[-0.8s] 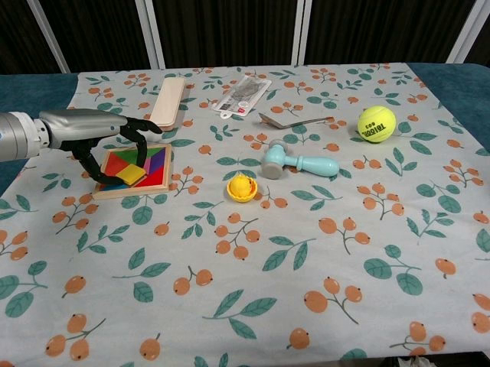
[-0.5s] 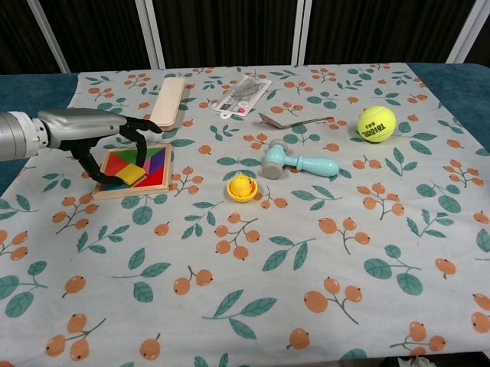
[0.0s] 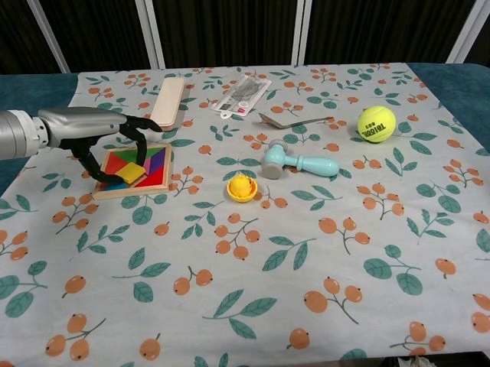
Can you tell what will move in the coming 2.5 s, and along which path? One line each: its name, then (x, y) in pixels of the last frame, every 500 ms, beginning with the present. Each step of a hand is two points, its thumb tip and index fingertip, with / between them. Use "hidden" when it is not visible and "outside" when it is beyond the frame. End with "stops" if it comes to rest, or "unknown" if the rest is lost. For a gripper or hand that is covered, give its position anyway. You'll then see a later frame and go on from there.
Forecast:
robot hand: (122, 180)/(140, 164) (123, 181)/(141, 166) (124, 182)/(141, 167) (125, 181)/(145, 167) (125, 176)/(148, 162) (95, 137)/(134, 80)

